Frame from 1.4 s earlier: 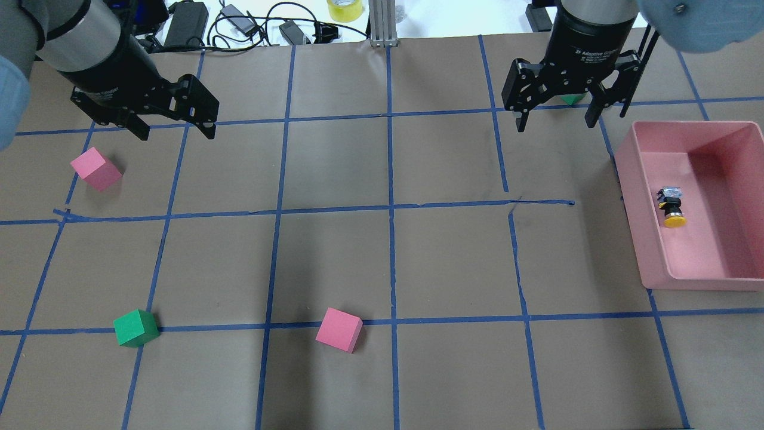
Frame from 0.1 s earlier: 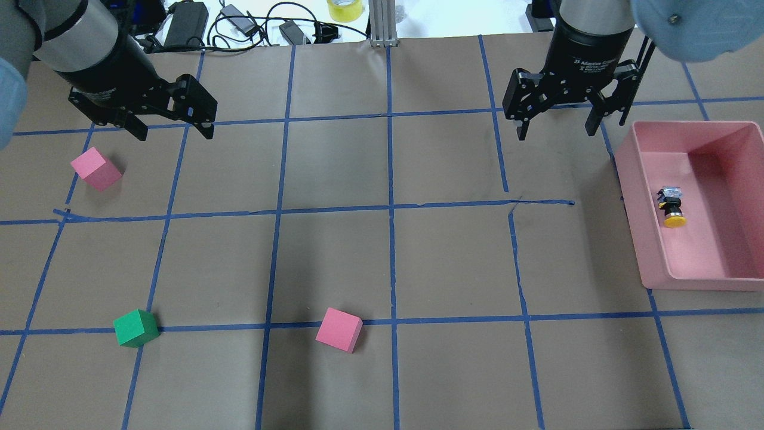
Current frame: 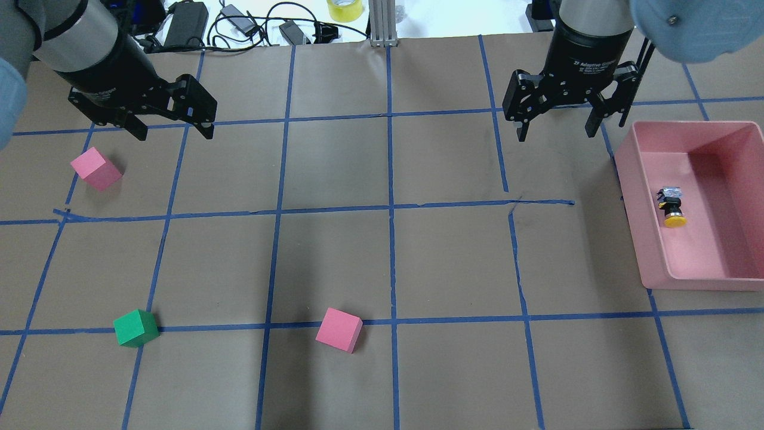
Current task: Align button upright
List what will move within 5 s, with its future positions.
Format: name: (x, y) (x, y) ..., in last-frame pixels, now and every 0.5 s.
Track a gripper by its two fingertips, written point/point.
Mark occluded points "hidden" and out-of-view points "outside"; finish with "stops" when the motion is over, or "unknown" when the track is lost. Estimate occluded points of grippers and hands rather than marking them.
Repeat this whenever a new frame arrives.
yellow-capped black push button: (671, 207) (671, 207) (671, 207) (671, 207) (671, 207) (671, 207) (671, 207) (671, 207) (675, 205) (681, 202) (661, 182)
robot's right gripper: (523, 137)/(586, 133) (547, 132)/(612, 128) (615, 129)/(679, 129) (658, 134)/(716, 134) (671, 159)/(726, 161) (671, 180)/(723, 183) (667, 194)/(716, 199) (659, 205)/(706, 210) (659, 207)/(703, 213) (671, 207)/(691, 210) (677, 186)/(698, 189)

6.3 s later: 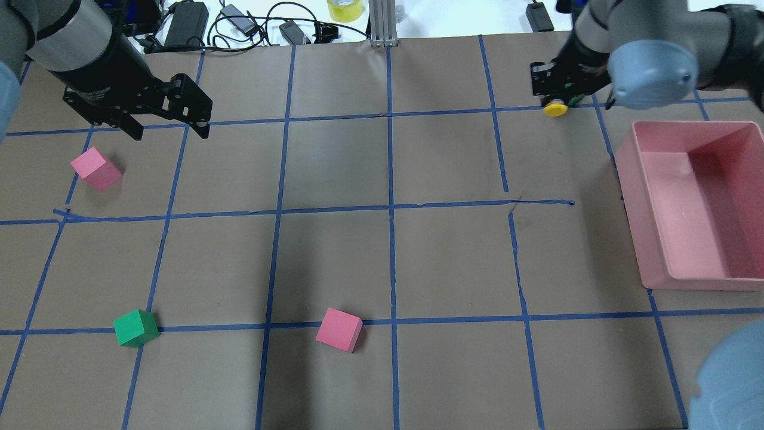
yellow-capped black push button: (554, 98) (474, 134) (413, 164) (386, 178) (375, 174) stops
robot's left gripper: (143, 135)/(204, 133) (143, 136)/(204, 133) (142, 136)/(204, 133) (142, 136)/(204, 133) (142, 136)/(204, 133) (142, 136)/(204, 133) (142, 136)/(204, 134) (142, 136)/(204, 134) (140, 134)/(201, 134) (148, 136)/(207, 135) (185, 157)/(240, 153)
robot's right gripper: (545, 101)/(562, 102) (452, 143)/(467, 143) (401, 172)/(416, 172) (375, 183)/(390, 184) (369, 178)/(384, 179) (364, 177)/(389, 179) (361, 165)/(401, 168) (425, 138)/(471, 140) (507, 126)/(561, 125) (521, 118)/(579, 117) (524, 128)/(583, 126)

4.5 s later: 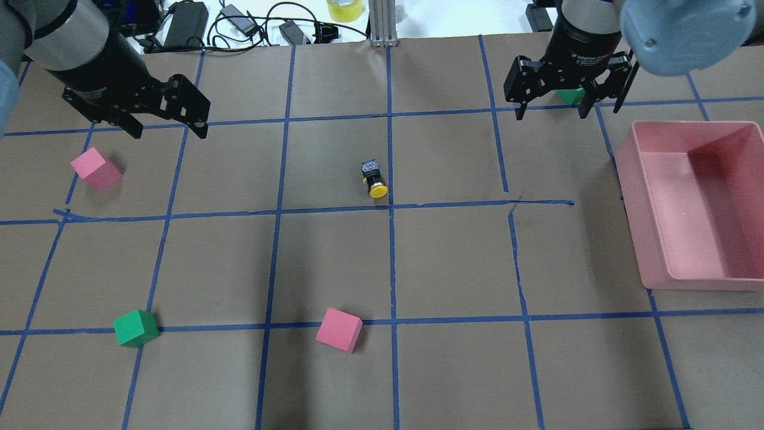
robot's left gripper: (146, 135)/(205, 134) (179, 156)/(234, 151) (237, 160)/(287, 157) (276, 160)/(320, 157) (304, 156)/(346, 154) (343, 175)/(383, 167) (359, 199)/(396, 190) (365, 191)/(400, 183) (367, 185)/(388, 181) (367, 175)/(384, 172) (363, 174)/(380, 170)
robot's right gripper: (521, 117)/(579, 115) (523, 127)/(582, 125) (532, 133)/(593, 128) (524, 131)/(585, 127) (517, 133)/(578, 130) (519, 133)/(580, 130) (523, 135)/(583, 132) (523, 135)/(584, 132) (530, 134)/(590, 132) (537, 139)/(597, 137) (537, 139)/(598, 136)

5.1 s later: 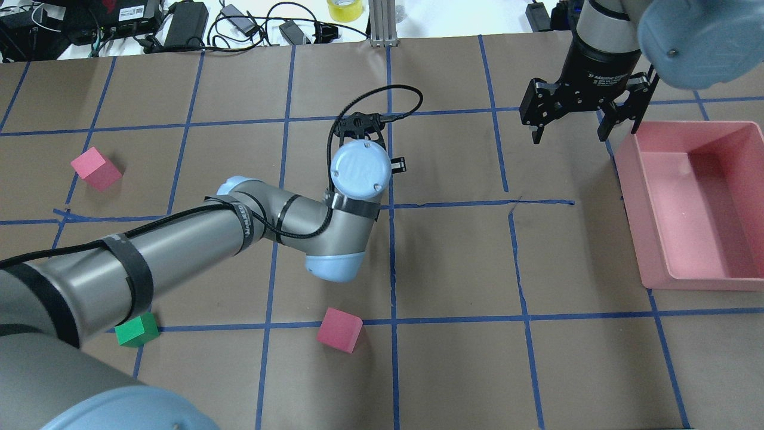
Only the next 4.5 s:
robot's left gripper: (368, 177)/(385, 172) (390, 196)/(405, 185) (386, 196)/(401, 185) (386, 195)/(399, 184) (385, 195)/(399, 182) (354, 180)/(382, 154) (279, 153)/(323, 132) (199, 125)/(256, 117) (157, 128)/(219, 128) (158, 121)/(220, 121)
robot's right gripper: (537, 138)/(597, 136) (535, 137)/(595, 136) (536, 137)/(596, 136) (537, 137)/(596, 136) (537, 137)/(596, 136) (537, 137)/(597, 136) (537, 138)/(597, 136) (538, 138)/(598, 136) (539, 136)/(600, 134) (523, 125)/(586, 125)

